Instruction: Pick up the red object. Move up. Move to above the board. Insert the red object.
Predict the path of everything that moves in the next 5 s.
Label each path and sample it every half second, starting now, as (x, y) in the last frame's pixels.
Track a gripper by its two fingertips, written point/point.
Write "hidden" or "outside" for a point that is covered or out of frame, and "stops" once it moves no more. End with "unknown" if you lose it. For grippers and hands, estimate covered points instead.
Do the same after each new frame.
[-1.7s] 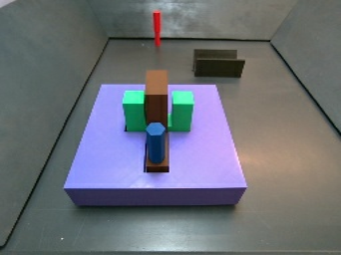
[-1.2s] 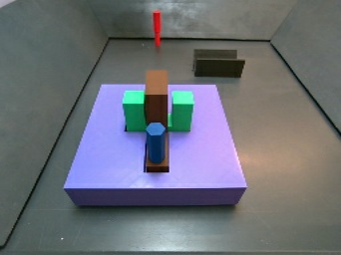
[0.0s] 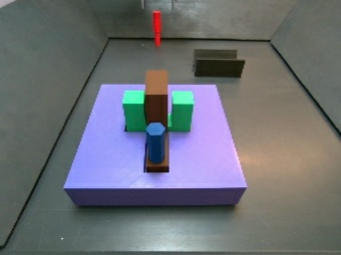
red peg: (157, 28) (157, 28) (157, 28) (157, 28) (156, 27) (156, 27) (157, 28) (157, 21) hidden hidden hidden
gripper: (172, 8)/(144, 7) (171, 16)/(144, 15) (168, 21)/(142, 19) (168, 21)/(142, 19) (161, 21)/(149, 20) (163, 19)/(150, 18) (163, 21)/(151, 20) (163, 18)/(151, 18) outside outside outside

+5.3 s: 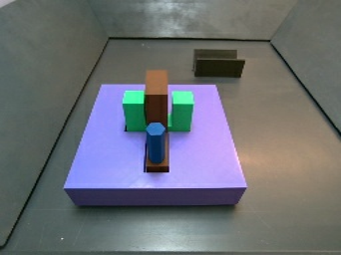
red peg: hidden hidden hidden (156, 2) (159, 14) (170, 35) (168, 53) (165, 56) (162, 59) (160, 61) (159, 62)
gripper: outside outside outside outside outside (184, 23)/(159, 23) (177, 44)/(155, 44) (174, 46)/(152, 46) (169, 51)/(147, 50) (173, 54)/(151, 53) (169, 54)/(147, 53)

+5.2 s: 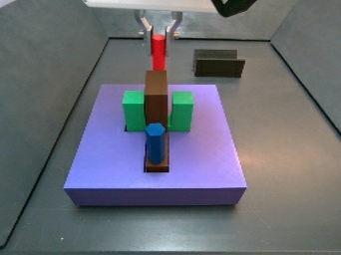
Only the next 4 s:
red peg: (159, 62) (160, 60) (161, 59) (161, 58) (159, 61) (157, 65) (158, 66) (159, 73) (160, 80)
gripper: (170, 53)/(148, 52) (175, 54)/(152, 53) (174, 47)/(151, 46) (173, 50)/(150, 49) (170, 52)/(147, 51) (168, 59)/(146, 57) (169, 58)/(147, 57) (168, 63)/(147, 61) (171, 72)/(150, 70)

